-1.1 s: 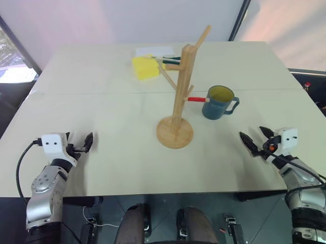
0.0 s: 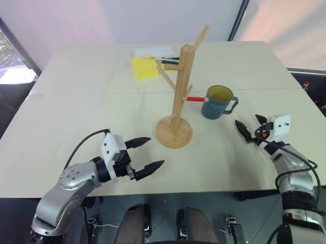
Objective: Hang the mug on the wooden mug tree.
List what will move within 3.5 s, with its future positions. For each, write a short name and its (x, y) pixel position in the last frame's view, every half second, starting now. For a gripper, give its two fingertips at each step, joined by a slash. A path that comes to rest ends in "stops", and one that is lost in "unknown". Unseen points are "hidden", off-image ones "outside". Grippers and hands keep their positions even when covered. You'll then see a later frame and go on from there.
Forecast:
teal mug with yellow-green interior: (219, 102) (219, 102) (219, 103) (222, 121) (216, 126) (203, 119) (193, 120) (191, 119)
left gripper: (151, 138)/(165, 160) (155, 136)/(169, 159) (157, 135)/(170, 158) (149, 131)/(163, 153) (145, 124)/(158, 145) (145, 117)/(158, 140) (144, 115)/(158, 138) (141, 113)/(155, 135)
right gripper: (235, 119)/(255, 114) (229, 112)/(249, 107) (226, 107)/(239, 104) (233, 116)/(236, 112) (228, 113)/(230, 108) (214, 101)/(216, 95) (204, 100)/(207, 92) (210, 94)/(218, 77)

